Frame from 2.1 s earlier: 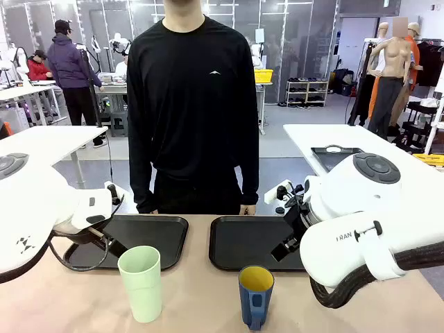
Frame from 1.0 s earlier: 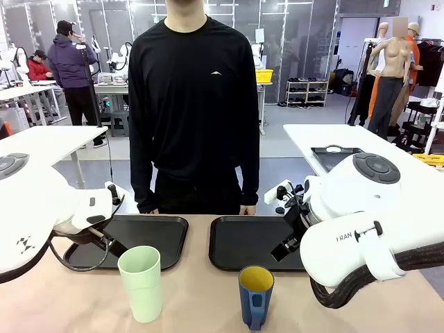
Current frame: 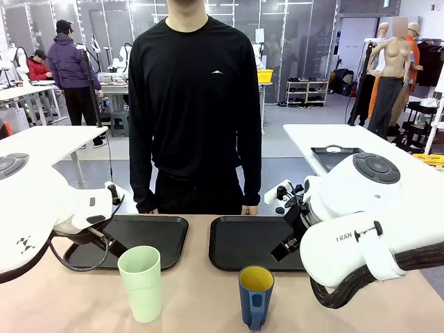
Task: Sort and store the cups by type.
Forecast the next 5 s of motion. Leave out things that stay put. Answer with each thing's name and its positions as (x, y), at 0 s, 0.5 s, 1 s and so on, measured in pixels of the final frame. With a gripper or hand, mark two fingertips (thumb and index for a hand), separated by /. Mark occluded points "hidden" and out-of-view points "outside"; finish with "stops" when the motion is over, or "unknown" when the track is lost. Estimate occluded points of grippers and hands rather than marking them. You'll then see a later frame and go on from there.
hand on the left: (157, 221)/(152, 228) (157, 221)/(152, 228) (157, 221)/(152, 228) (157, 221)/(152, 228) (157, 221)/(152, 228) (157, 220)/(152, 228) (157, 220)/(152, 227) (156, 219)/(151, 227) (156, 219)/(151, 227) (156, 219)/(151, 227) (152, 183)/(146, 184)
robot's left gripper: (125, 257)/(103, 241) (126, 247)/(103, 232) (118, 225)/(96, 208) (113, 206)/(89, 186) (106, 203)/(82, 181) (107, 203)/(83, 180) (97, 209)/(74, 187) (69, 217)/(50, 197) (67, 222)/(49, 203) (68, 224)/(50, 205) (65, 224)/(46, 205)
robot's right gripper: (300, 239)/(276, 256) (302, 231)/(279, 249) (300, 200)/(278, 222) (299, 173)/(275, 200) (302, 168)/(276, 198) (301, 170)/(275, 199) (312, 177)/(286, 203) (325, 188)/(303, 211) (327, 202)/(306, 222) (330, 204)/(308, 223) (331, 204)/(309, 223)

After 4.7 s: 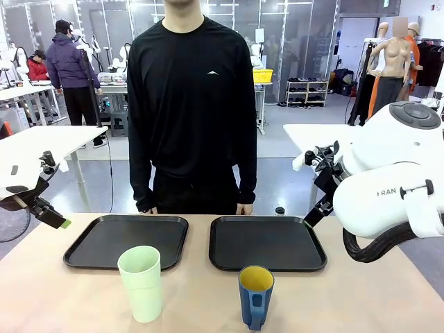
hand on the left: (156, 219)/(151, 227) (149, 159)/(142, 156) (143, 98)/(133, 86) (155, 164)/(143, 179) (154, 194)/(142, 217) (155, 196)/(145, 219) (160, 197)/(147, 220) (161, 196)/(147, 219) stops
hand on the right: (237, 215)/(243, 222) (237, 215)/(242, 222) (237, 215)/(242, 222) (239, 215)/(245, 220) (233, 208)/(236, 214) (237, 210)/(238, 215) (245, 214)/(249, 220) (246, 216)/(251, 223) (243, 215)/(248, 222) stops
robot's left gripper: (67, 224)/(48, 205) (65, 224)/(47, 205) (65, 224)/(47, 205) (65, 224)/(47, 205) (65, 224)/(47, 205) (65, 224)/(47, 205) (65, 224)/(47, 205) (65, 224)/(47, 205) (57, 227)/(40, 209) (46, 215)/(29, 196) (28, 246)/(16, 225)

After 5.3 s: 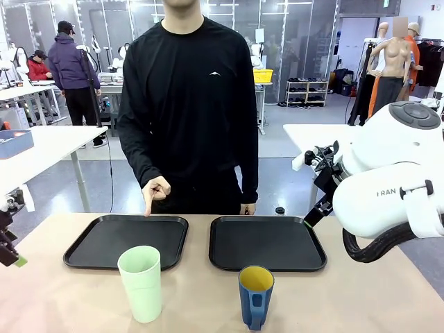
robot's left gripper: (22, 262)/(15, 239) (21, 268)/(16, 244) (24, 272)/(20, 248) (21, 274)/(18, 249) (32, 260)/(26, 238) (28, 266)/(23, 243) (29, 266)/(24, 243) (50, 266)/(51, 241) (53, 274)/(58, 247) (72, 277)/(79, 249) (97, 284)/(106, 256)

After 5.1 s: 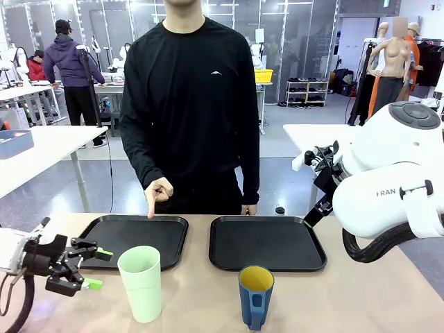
light green cup: (142, 283) (142, 283) (142, 283) (143, 282) (144, 284) (145, 283) (145, 281) (137, 260) (133, 255) stops
hand on the left: (163, 195)/(150, 218) (163, 195)/(150, 218) (163, 196)/(150, 218) (163, 196)/(151, 219) (163, 196)/(150, 219) (162, 191)/(152, 209) (160, 189)/(155, 196) (155, 209)/(153, 215) (152, 212)/(151, 219) (142, 186)/(137, 189) (131, 153)/(121, 151)
hand on the right: (243, 216)/(248, 223) (242, 216)/(248, 222) (241, 215)/(247, 222) (241, 215)/(246, 222) (241, 215)/(246, 222) (240, 215)/(246, 222) (241, 216)/(247, 223) (239, 218)/(244, 224) (235, 217)/(241, 224) (233, 216)/(238, 223) (231, 215)/(236, 222)
robot's left gripper: (101, 286)/(111, 259) (116, 294)/(129, 267) (124, 301)/(138, 273) (135, 297)/(148, 269) (141, 302)/(154, 275) (147, 297)/(155, 280) (148, 294)/(154, 281) (137, 277)/(146, 253) (133, 272)/(142, 249) stops

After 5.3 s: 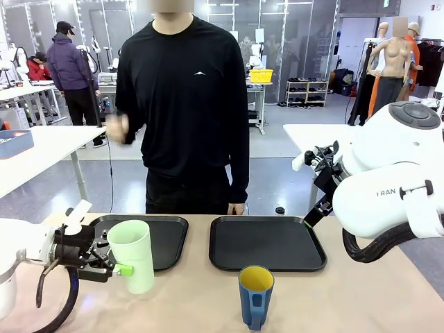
light green cup: (132, 255) (132, 255) (132, 255) (128, 243) (113, 217) (108, 210) (108, 212) (116, 210) (118, 213) (118, 219) (118, 222)
hand on the left: (123, 133)/(111, 128) (139, 187)/(125, 213) (139, 192)/(128, 219) (142, 190)/(130, 213) (150, 182)/(135, 207) (150, 180)/(135, 204) stops
hand on the right: (230, 214)/(234, 221) (228, 213)/(232, 219) (234, 203)/(235, 210) (234, 210)/(235, 214) (242, 215)/(248, 222) (239, 216)/(244, 223) (239, 216)/(244, 223) (238, 216)/(244, 223) stops
robot's left gripper: (133, 272)/(142, 249) (133, 272)/(142, 249) (133, 272)/(142, 249) (129, 260)/(137, 237) (117, 233)/(121, 213) (110, 223)/(114, 205) (111, 225)/(115, 207) (119, 222)/(120, 205) (122, 225)/(122, 209) (122, 230)/(122, 215) (122, 233)/(122, 218)

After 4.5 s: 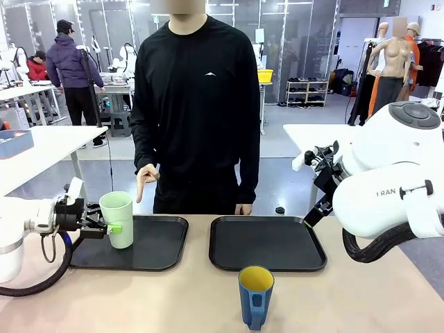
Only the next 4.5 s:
hand on the left: (151, 179)/(138, 203) (151, 179)/(137, 202) (151, 183)/(139, 204) (153, 195)/(145, 210) (154, 207)/(152, 216) (155, 212)/(154, 219) stops
robot's left gripper: (122, 230)/(122, 215) (122, 233)/(122, 218) (120, 234)/(120, 218) (116, 234)/(116, 218) (110, 237)/(110, 221) (100, 246)/(100, 230) (94, 247)/(94, 230) (95, 248)/(94, 230) (94, 247)/(93, 230) (68, 242)/(69, 222)

